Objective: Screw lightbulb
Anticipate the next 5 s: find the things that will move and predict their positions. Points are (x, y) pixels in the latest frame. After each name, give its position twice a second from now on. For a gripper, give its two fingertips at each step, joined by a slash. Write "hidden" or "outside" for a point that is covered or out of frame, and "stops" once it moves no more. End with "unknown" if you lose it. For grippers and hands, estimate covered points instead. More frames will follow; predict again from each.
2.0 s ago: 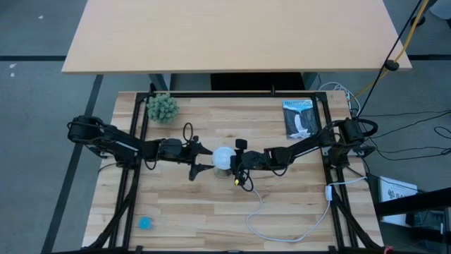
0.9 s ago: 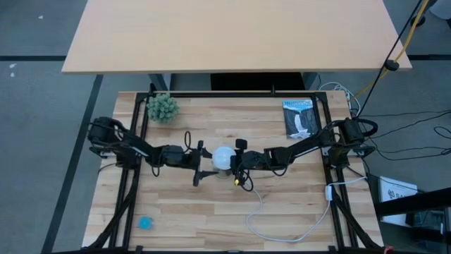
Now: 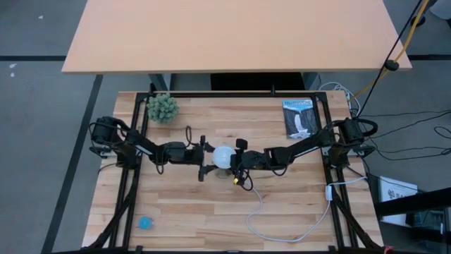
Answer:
robot's right gripper: (223, 165)/(224, 158) (223, 165)/(224, 158) (223, 165)/(224, 158) (226, 164)/(227, 157) (226, 165)/(227, 158) (228, 165)/(230, 158) (232, 168)/(233, 161) (242, 168)/(243, 162) (241, 167)/(243, 161) (238, 178)/(241, 172) (238, 181)/(240, 176)

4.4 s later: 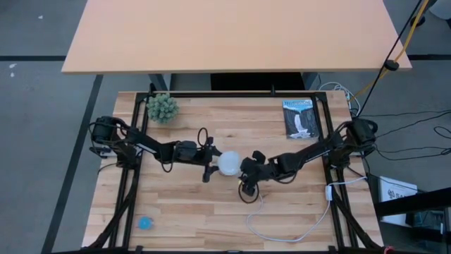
white lightbulb: (230, 164) (229, 163) (227, 163) (226, 163) (227, 162) (226, 159) (223, 157) (223, 157) (223, 157) (226, 158) (229, 157)
round lamp socket base with white cord: (229, 165) (228, 165) (227, 165) (225, 165) (225, 167) (225, 168) (228, 169) (235, 170) (241, 171) stops
robot's right gripper: (239, 177)/(241, 171) (238, 182)/(242, 177) (235, 173)/(238, 168) (232, 167)/(234, 162) (233, 168)/(235, 163) (248, 179)/(251, 174) (252, 196)/(255, 191) (265, 180)/(268, 175) (253, 176)/(256, 172) (255, 178)/(258, 174) (246, 181)/(247, 179)

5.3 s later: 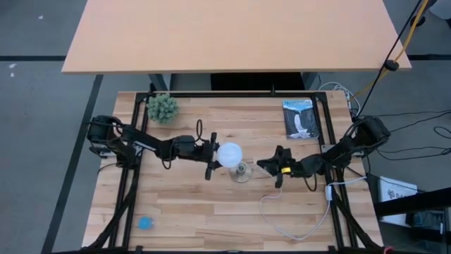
white lightbulb: (230, 155) (235, 155) (240, 155) (239, 158) stops
robot's left gripper: (234, 155)/(233, 163) (236, 153)/(235, 161) (244, 156)/(243, 164) (244, 162)/(243, 169) stops
robot's right gripper: (257, 164)/(257, 163) (251, 165)/(251, 164) (246, 166)/(246, 165) (248, 167)/(248, 166) (249, 168)/(249, 168) stops

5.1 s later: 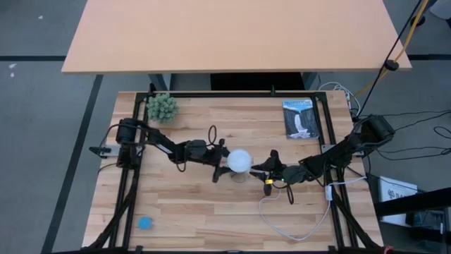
white lightbulb: (240, 161) (238, 144) (236, 122) (229, 108) (221, 103) stops
robot's left gripper: (239, 159)/(238, 170) (228, 157)/(226, 168) (228, 159)/(226, 169) (229, 158)/(228, 168) (229, 158)/(228, 168) (228, 144)/(230, 152) (225, 129)/(228, 136) (226, 128)/(228, 134) (223, 122)/(227, 125) (217, 115)/(221, 119) (216, 112)/(220, 116)
robot's right gripper: (250, 172)/(251, 168) (250, 172)/(251, 168) (249, 168)/(251, 164) (243, 158)/(245, 154) (244, 157)/(246, 153) (244, 157)/(246, 153) (244, 157)/(246, 153) (244, 157)/(246, 153) (246, 160)/(248, 157) stops

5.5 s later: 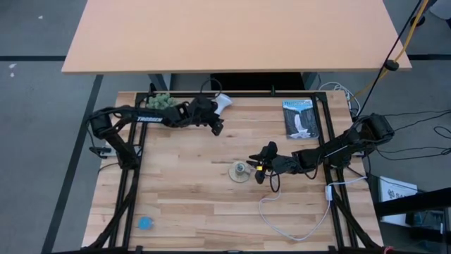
white lightbulb: (222, 104) (222, 103) (221, 103) (222, 103) (222, 103) (222, 103) (223, 103) (225, 103) (226, 106) (227, 119) (228, 131)
robot's left gripper: (219, 116)/(223, 120) (224, 114)/(228, 118) (224, 112)/(229, 115) (224, 112)/(229, 115) (217, 114)/(226, 121) (212, 109)/(222, 115) (213, 106)/(222, 113) (217, 107)/(225, 113) (224, 113)/(227, 116) (219, 104)/(221, 110) (197, 129)/(198, 134)
robot's right gripper: (247, 161)/(249, 157) (247, 161)/(249, 157) (247, 161)/(249, 157) (247, 161)/(249, 157) (247, 161)/(249, 157) (247, 161)/(249, 157) (247, 158)/(249, 155) (247, 158)/(249, 155) (249, 160)/(251, 156) (252, 170)/(254, 166) (252, 172)/(254, 169)

